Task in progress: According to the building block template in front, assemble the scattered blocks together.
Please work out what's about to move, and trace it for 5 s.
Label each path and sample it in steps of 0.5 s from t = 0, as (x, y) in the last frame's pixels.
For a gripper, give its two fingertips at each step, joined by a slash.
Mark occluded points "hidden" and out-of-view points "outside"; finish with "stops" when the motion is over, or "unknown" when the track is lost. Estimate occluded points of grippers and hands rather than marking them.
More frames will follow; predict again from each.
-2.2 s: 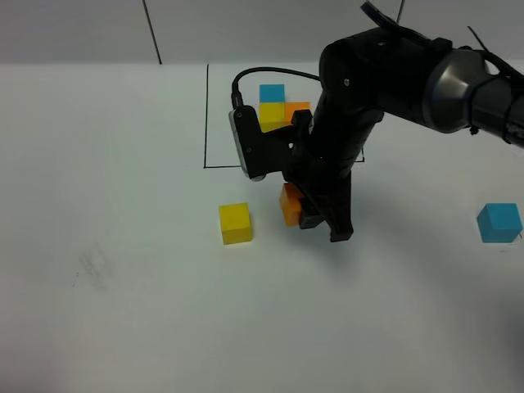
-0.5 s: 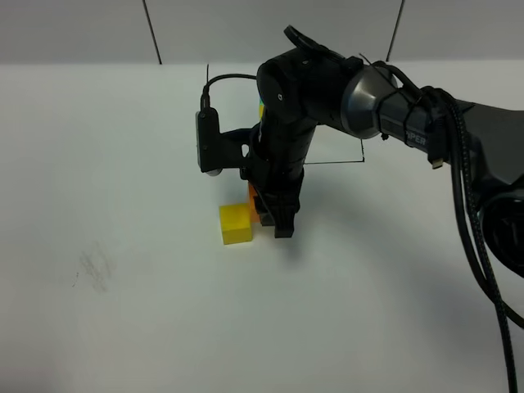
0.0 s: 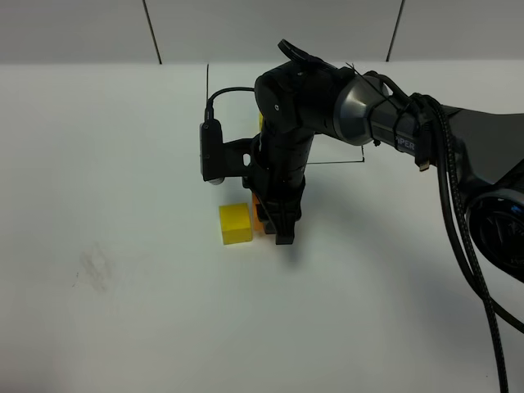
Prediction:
black robot gripper: (271, 231)/(269, 207) (269, 230)/(267, 206) (272, 239)/(269, 214) (270, 239)/(268, 214) (269, 240)/(266, 214) (268, 243)/(265, 211) (272, 242)/(267, 193) (290, 207)/(286, 170) (328, 194)/(327, 179) (392, 211)/(396, 198) (456, 228)/(466, 216)

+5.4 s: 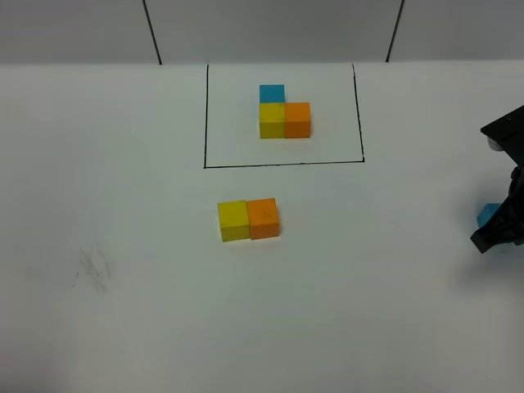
blue cube: (499, 223) (499, 223) (499, 223) (499, 223) (498, 223) (495, 223) (497, 222) (494, 156) (438, 112) (334, 121) (255, 142)
black robot gripper: (503, 241)/(516, 229) (503, 218)/(519, 216) (471, 223)/(522, 219) (478, 223)/(522, 221) (478, 225)/(520, 223) (476, 227)/(514, 225) (477, 228)/(514, 225) (475, 163)/(512, 158) (421, 120)/(455, 111) (321, 132)/(350, 121) (243, 153)/(271, 143)

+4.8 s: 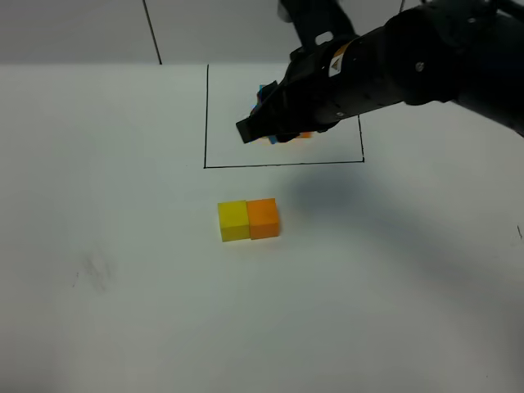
blue cube: (280, 125) (245, 147) (225, 157) (225, 159) (238, 166) (237, 168) (230, 174) (234, 183) (234, 184) (235, 188) (235, 199)
black robot gripper: (269, 138)/(296, 126) (231, 157)/(261, 150) (209, 165)/(242, 162) (209, 166)/(242, 164) (222, 171)/(254, 170) (220, 171)/(254, 172) (212, 179)/(247, 178) (217, 188)/(251, 187) (217, 189)/(251, 187) (218, 193)/(251, 191) (218, 204)/(251, 201)

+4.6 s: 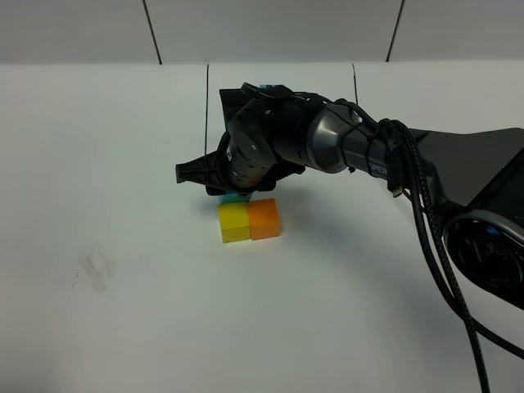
blue cube: (235, 189) (235, 200) (233, 202) (232, 202) (231, 202) stops
black robot gripper: (218, 194)/(251, 192) (219, 205)/(251, 202) (216, 207)/(250, 204) (215, 207)/(248, 204) (214, 207)/(247, 204) (212, 207)/(246, 204) (211, 207)/(245, 203) (210, 206)/(243, 203) (210, 207)/(244, 203) (210, 208)/(244, 203) (194, 212)/(259, 199)

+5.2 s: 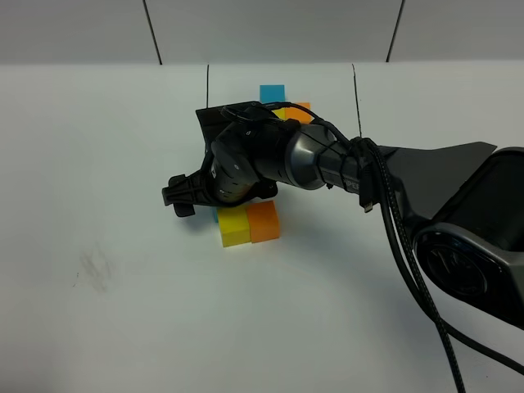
black robot gripper: (187, 214)/(265, 196) (199, 208)/(273, 187) (189, 160)/(267, 139) (218, 132)/(234, 127) (246, 105)/(259, 100) (287, 88)/(299, 82) (335, 94)/(346, 88) (390, 117)/(399, 112) (456, 162)/(463, 157) (519, 228)/(522, 222) outside

